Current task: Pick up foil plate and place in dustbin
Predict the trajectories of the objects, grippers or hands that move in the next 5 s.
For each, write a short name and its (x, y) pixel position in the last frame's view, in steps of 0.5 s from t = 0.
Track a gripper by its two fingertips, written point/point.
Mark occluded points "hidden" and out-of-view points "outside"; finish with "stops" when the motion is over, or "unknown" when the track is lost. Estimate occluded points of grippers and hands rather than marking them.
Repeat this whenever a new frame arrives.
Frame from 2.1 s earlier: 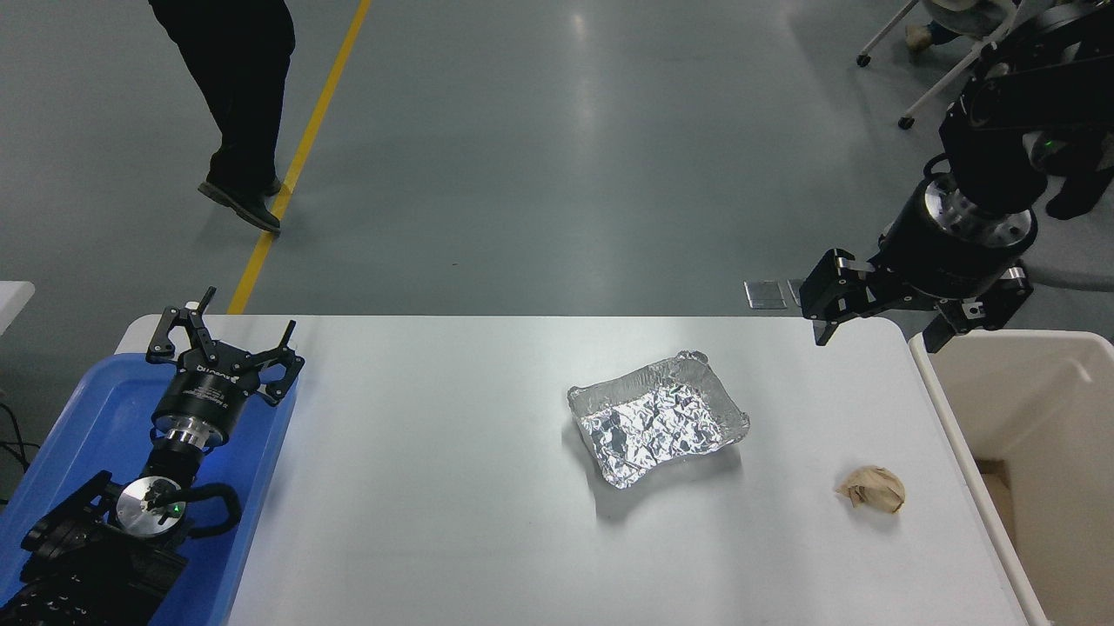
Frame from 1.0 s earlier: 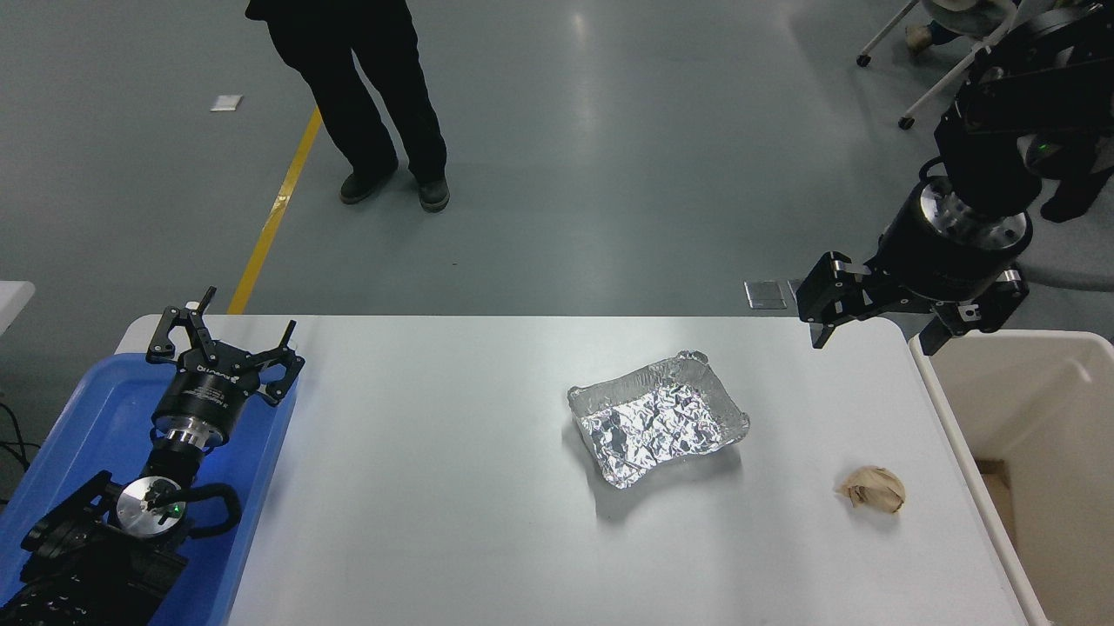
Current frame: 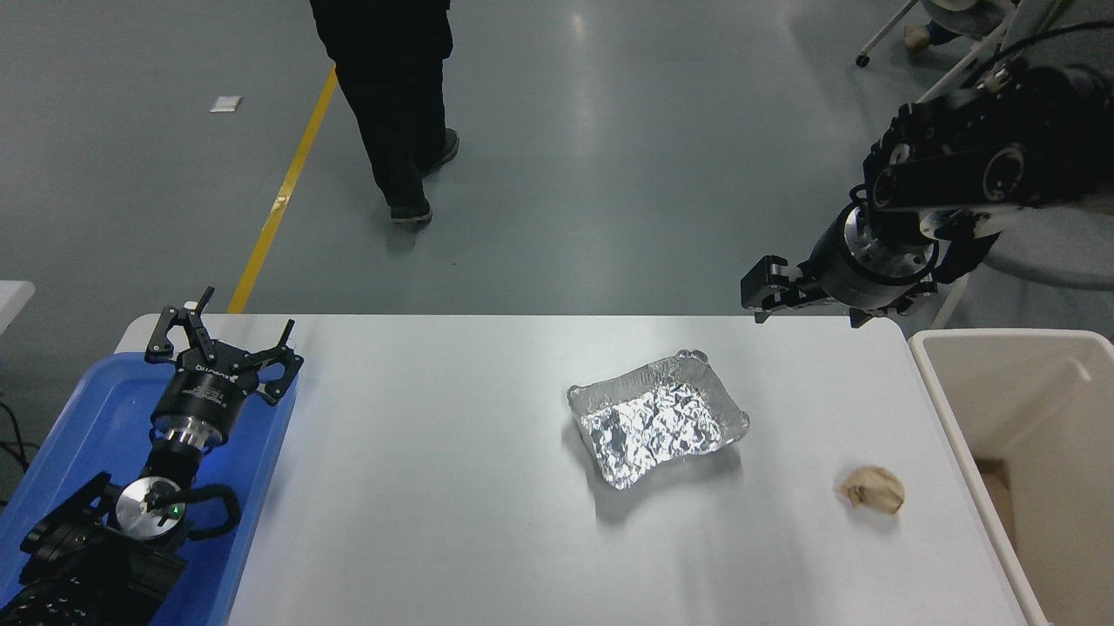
robot's right gripper: (768, 312)/(856, 318) (733, 337)/(807, 339) (703, 391)/(767, 387) (715, 386)/(777, 383) (707, 407)/(773, 404) (748, 480)/(818, 477) (742, 492)/(810, 491) (743, 483)/(812, 483) (784, 376)/(863, 383) (771, 244)/(859, 256) (766, 237)/(841, 247)

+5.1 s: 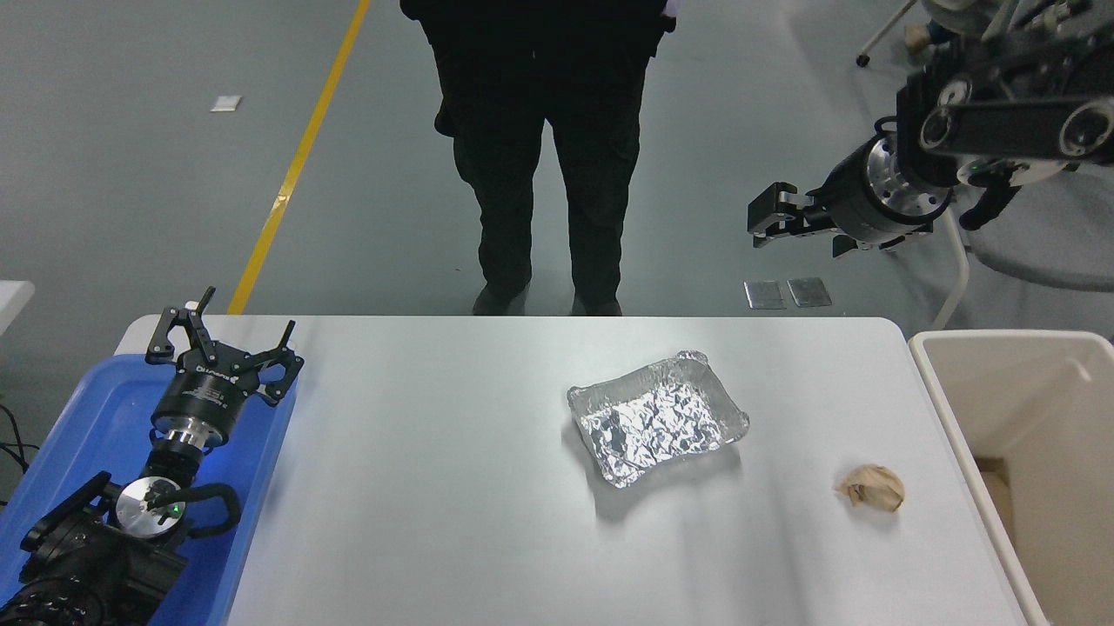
aluminium foil tray: (658, 419) (658, 419) (658, 419) (658, 419) (658, 419) (654, 412) (631, 407) (606, 342) (601, 220) (650, 152) (866, 164)
robot's right gripper: (763, 235)/(837, 246) (711, 326)/(772, 329) (720, 374)/(774, 377) (730, 395)/(783, 397) (722, 400)/(761, 404) (728, 422)/(728, 422) (698, 438)/(698, 438) (691, 389)/(691, 389) (714, 230)/(714, 230) (743, 180)/(743, 180) (962, 180)/(962, 180)

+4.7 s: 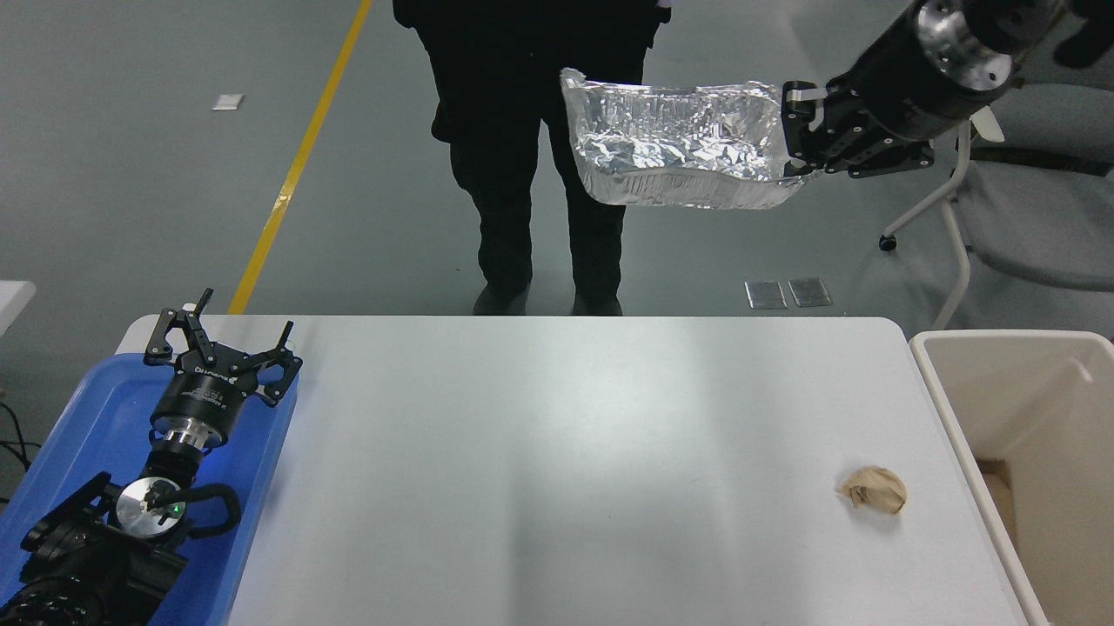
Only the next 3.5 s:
aluminium foil tray: (682, 143) (992, 179) (1101, 269) (1110, 367) (1100, 405) (1071, 476) hidden hidden
robot's right gripper: (807, 174)/(807, 174) (1078, 226)/(1078, 226) outside outside outside outside outside outside

